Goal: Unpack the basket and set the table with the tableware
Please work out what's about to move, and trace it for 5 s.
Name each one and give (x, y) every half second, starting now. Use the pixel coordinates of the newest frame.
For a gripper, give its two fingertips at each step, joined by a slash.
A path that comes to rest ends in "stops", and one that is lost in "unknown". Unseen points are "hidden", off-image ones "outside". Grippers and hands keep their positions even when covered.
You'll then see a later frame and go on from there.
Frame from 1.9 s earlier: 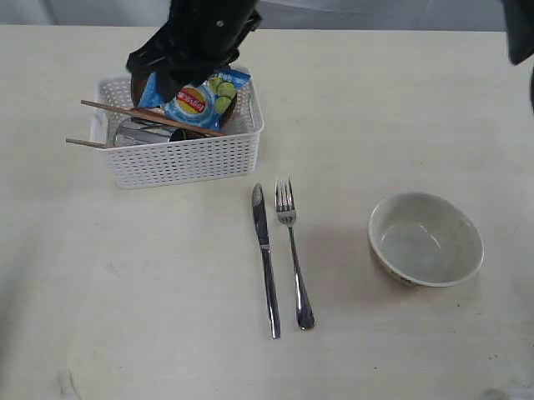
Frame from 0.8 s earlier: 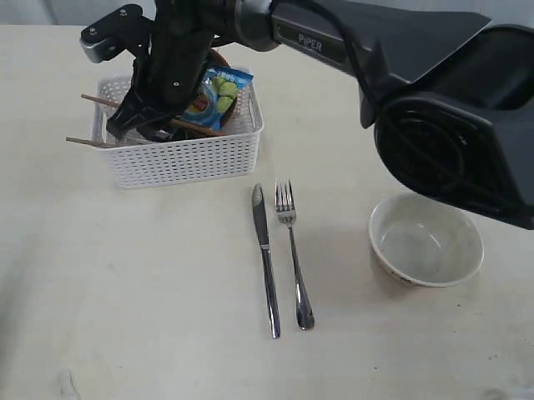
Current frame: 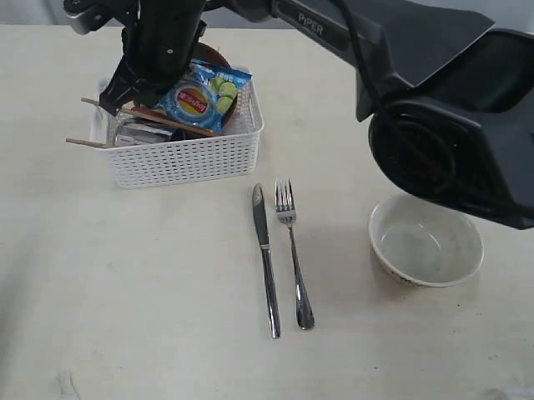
wooden chopstick: (151, 118) (151, 118) (150, 119) (143, 101) (167, 58) (111, 173) (142, 235) (210, 255) (211, 254) (213, 257) (214, 259)
robot's right gripper: (145, 104)/(145, 104) (90, 119)/(113, 97) (115, 125)/(126, 113) (107, 85)/(110, 81) (107, 40)/(111, 35) (15, 154)/(20, 149) (73, 225)/(76, 219) (157, 265)/(159, 259) (155, 267)/(157, 261) (132, 254)/(141, 218) (62, 136)/(87, 107)

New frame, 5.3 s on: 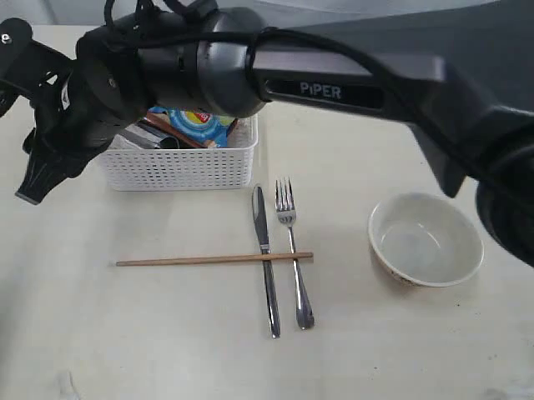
wooden chopstick: hidden hidden (147, 156) (156, 168) (170, 187) (185, 207) (199, 230) (211, 252) (212, 250) stops
robot's right gripper: (47, 163)/(69, 131) (50, 166)/(68, 135) (73, 146)/(76, 141) (54, 113)/(56, 109) (50, 40)/(52, 35) (67, 190)/(69, 185) (107, 244)/(108, 238) (106, 256)/(107, 251) (119, 255)/(119, 250) (134, 260)/(134, 255) (130, 262)/(131, 247)

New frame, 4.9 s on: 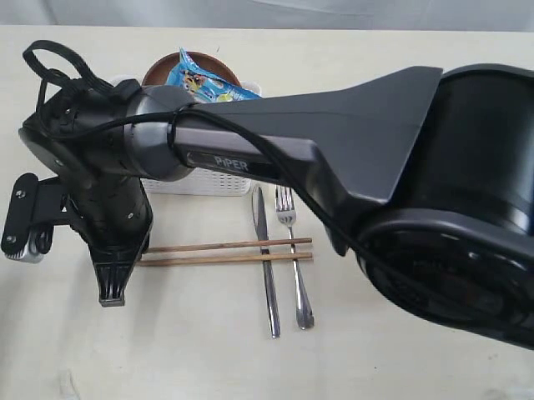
blue chip bag: (204, 108) (204, 108) (204, 108) (205, 109) (209, 112) (210, 113) (210, 111) (210, 113) (208, 119) (209, 119) (215, 117)
dark wooden spoon: hidden (182, 141) (182, 141) (182, 141) (184, 141) (184, 142) (184, 142) (184, 142) (183, 145) (183, 145) (199, 136)
robot's right gripper: (130, 257)/(131, 252) (121, 262)/(127, 231) (128, 131)/(149, 107) (138, 133)/(163, 111) (171, 135)/(171, 134) (173, 122)/(173, 122) (123, 125)/(149, 108) (127, 131)/(152, 116) (116, 144)/(141, 131) (126, 138)/(126, 138) (118, 160)/(149, 132)

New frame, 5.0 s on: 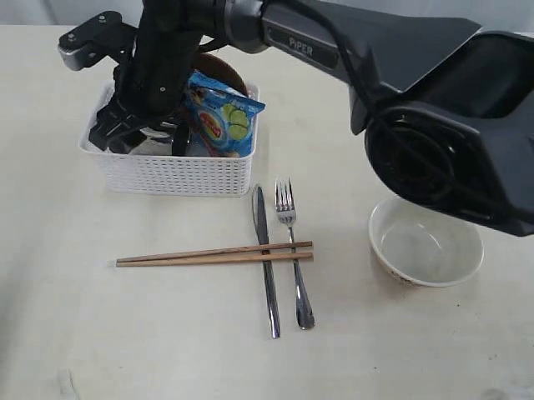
blue chip bag: (215, 117) (214, 117) (213, 119) (213, 119) (213, 120) (212, 122) (212, 124) (212, 120) (197, 81) (215, 18) (415, 25)
dark wooden spoon: (199, 136) (199, 137) (197, 137) (192, 139) (190, 142) (188, 145) (186, 147) (182, 141) stops
steel cup: (154, 140) (154, 140) (151, 142) (147, 144) (144, 145) (143, 145) stops
robot's right gripper: (118, 160)/(149, 132) (122, 165)/(148, 140) (136, 144)/(161, 118) (146, 121)/(169, 97) (148, 125)/(171, 109) (158, 95)/(164, 91) (192, 119)/(216, 87) (208, 109)/(208, 108) (191, 58)/(192, 57) outside (418, 2)/(418, 2)

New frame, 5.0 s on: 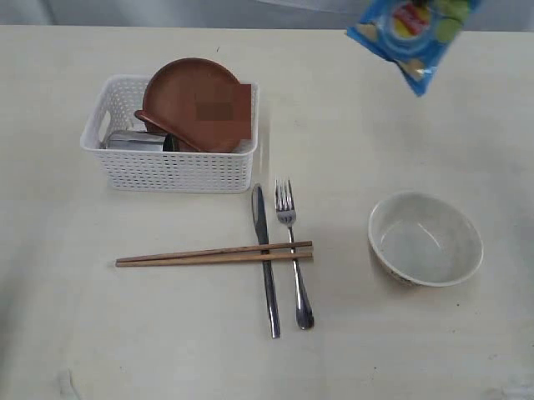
blue chip bag: (415, 25) (453, 87) (491, 150) hidden hidden hidden hidden (491, 150) stops
dark wooden spoon: (181, 138) (181, 138) (181, 138) (181, 138) (181, 138) (184, 139) (188, 141) (190, 113) (233, 60) (329, 79) (441, 148)
robot's right gripper: (418, 2)/(418, 2) (528, 104)/outside (417, 41)/(456, 47) (142, 97)/(177, 88) (133, 133)/(165, 119) (150, 130)/(166, 123) (159, 138)/(166, 133) (138, 91)/(145, 86) (152, 5)/(161, 0) outside (485, 79)/(494, 85)

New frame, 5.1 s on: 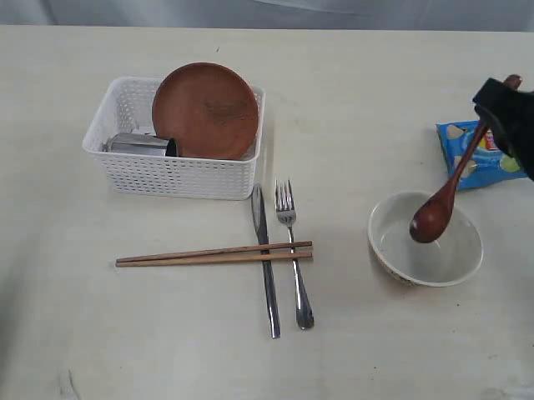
dark wooden spoon: (463, 162) (454, 191) (426, 209) (415, 207) stops
robot's right gripper: (488, 107)/(496, 112) (475, 140)/(484, 145) (448, 140)/(483, 153) (441, 93)/(482, 102) (404, 166)/(448, 160) (306, 223)/(333, 195) (221, 265)/(237, 227) (239, 258)/(247, 221) (237, 256)/(244, 224) (232, 252)/(238, 224) (233, 274)/(237, 239)

